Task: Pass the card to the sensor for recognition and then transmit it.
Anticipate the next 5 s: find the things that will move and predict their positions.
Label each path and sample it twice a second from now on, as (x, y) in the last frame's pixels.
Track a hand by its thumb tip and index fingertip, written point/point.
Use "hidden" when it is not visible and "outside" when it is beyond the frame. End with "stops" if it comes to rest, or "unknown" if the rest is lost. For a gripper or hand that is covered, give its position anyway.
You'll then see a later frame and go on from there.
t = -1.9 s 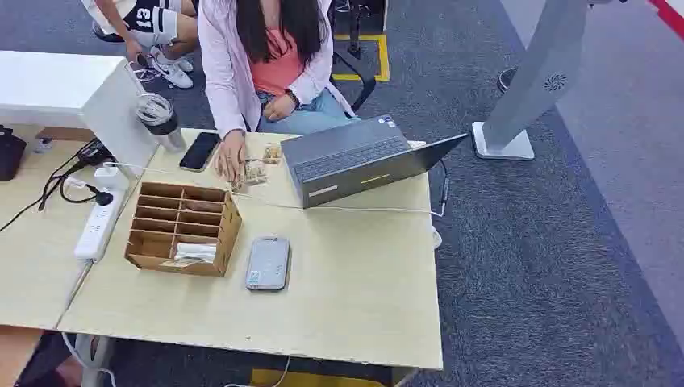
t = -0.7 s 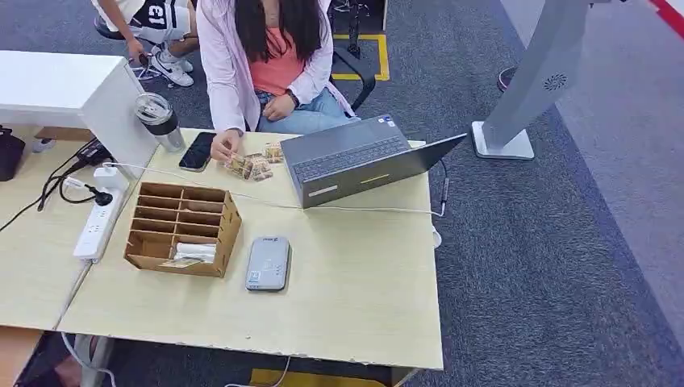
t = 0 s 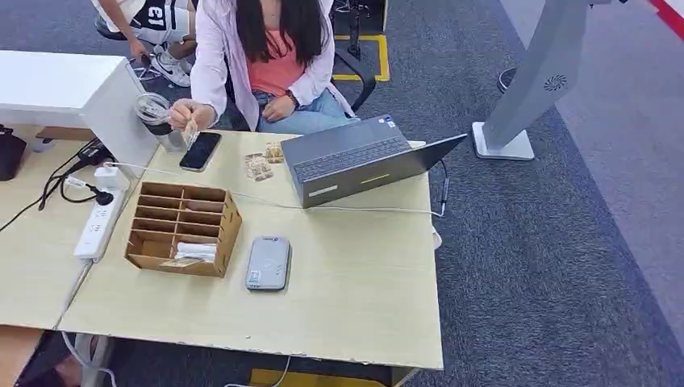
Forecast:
gold patterned card: (190, 133) (115, 135) (59, 132) (57, 147) (87, 167) (109, 170) (109, 169) (109, 166) (108, 163) (119, 166) (177, 177)
robot hand: outside outside (52, 168)/(0, 126) (66, 172)/(8, 117) (94, 181)/(41, 113) (116, 186)/(82, 127) (112, 182)/(91, 143) (108, 176)/(97, 152) (104, 168)/(97, 154) (116, 172)/(110, 161) (174, 181)/(170, 170)
human hand on the left: (190, 117)/(186, 123) (121, 117)/(113, 116) (74, 112)/(66, 109) (77, 126)/(69, 125) (106, 146)/(97, 146) (124, 152)/(115, 149) (127, 155)/(119, 151) (148, 135)/(141, 137) (197, 81)/(191, 98) (289, 76)/(292, 88) (323, 87)/(326, 99)

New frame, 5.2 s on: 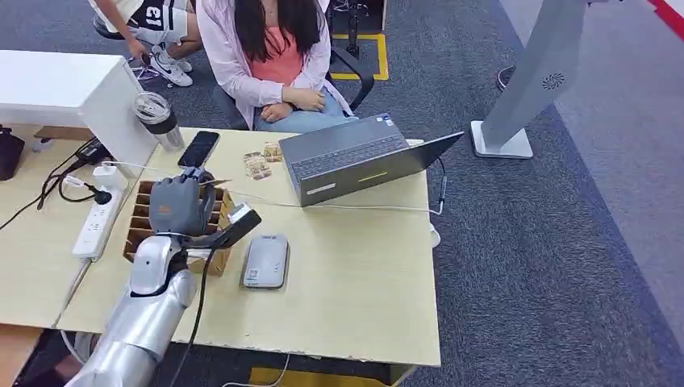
gold patterned card: (212, 183) (241, 202) (259, 223) (275, 245) (275, 249) (242, 227) (180, 179) (156, 156) (167, 156) (181, 155) (242, 158)
robot hand: (210, 186)/(206, 174) (236, 206)/(236, 194) (255, 227)/(255, 215) (272, 248)/(271, 236) (271, 253)/(271, 241) (237, 229)/(236, 216) (176, 183)/(175, 170) (151, 159)/(150, 146) (150, 163)/(146, 140) (149, 167)/(142, 134) (156, 190)/(138, 128)
human hand on the left: (322, 95)/(322, 108) (322, 95)/(322, 108) (322, 95)/(322, 108) (322, 95)/(322, 109) (322, 95)/(322, 109) (322, 95)/(322, 108) (322, 95)/(322, 108) (312, 90)/(318, 103) (241, 120)/(246, 131) (181, 148)/(182, 156) (253, 137)/(247, 140)

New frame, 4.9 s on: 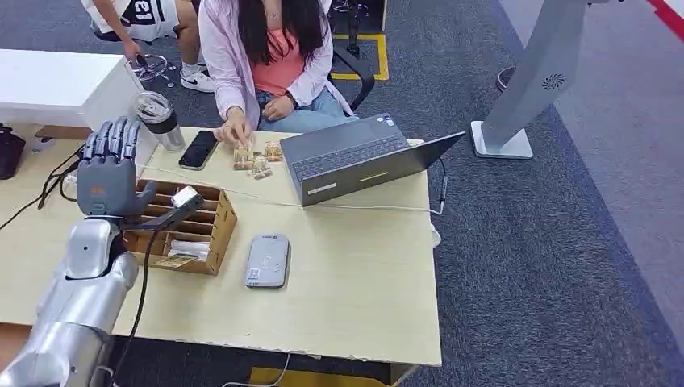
robot hand: (153, 184)/(136, 122) (170, 212)/(149, 152) (195, 239)/(178, 181) (211, 255)/(200, 198) (219, 276)/(214, 215) (199, 284)/(188, 225) (184, 287)/(168, 229) (170, 283)/(148, 227) (157, 277)/(130, 221) (156, 270)/(130, 216) (161, 272)/(137, 217)
human hand on the left: (247, 142)/(237, 144) (280, 115)/(284, 124) (292, 105)/(301, 118) stops

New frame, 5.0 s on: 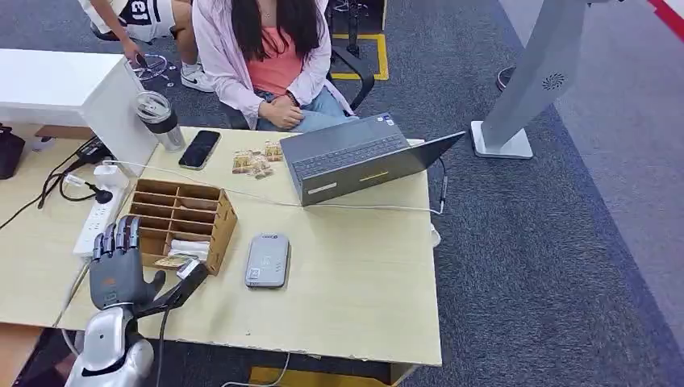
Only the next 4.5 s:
gold patterned card: (173, 261) (173, 261) (173, 261) (174, 261) (175, 260) (177, 256) (181, 249) (176, 233) (149, 174) (124, 119)
robot hand: (161, 272)/(137, 217) (171, 269)/(146, 215) (175, 268)/(151, 213) (177, 267)/(155, 213) (180, 266)/(160, 214) (179, 260)/(164, 224) (175, 252)/(168, 238) (168, 237)/(161, 221) (141, 179)/(132, 161) (114, 124)/(107, 104)
human hand on the left: (292, 106)/(300, 119) (292, 106)/(300, 119) (292, 106)/(300, 119) (292, 106)/(300, 119) (292, 106)/(300, 119) (292, 106)/(300, 119) (292, 106)/(300, 119) (287, 106)/(295, 117) (212, 104)/(221, 121) (112, 101)/(123, 130)

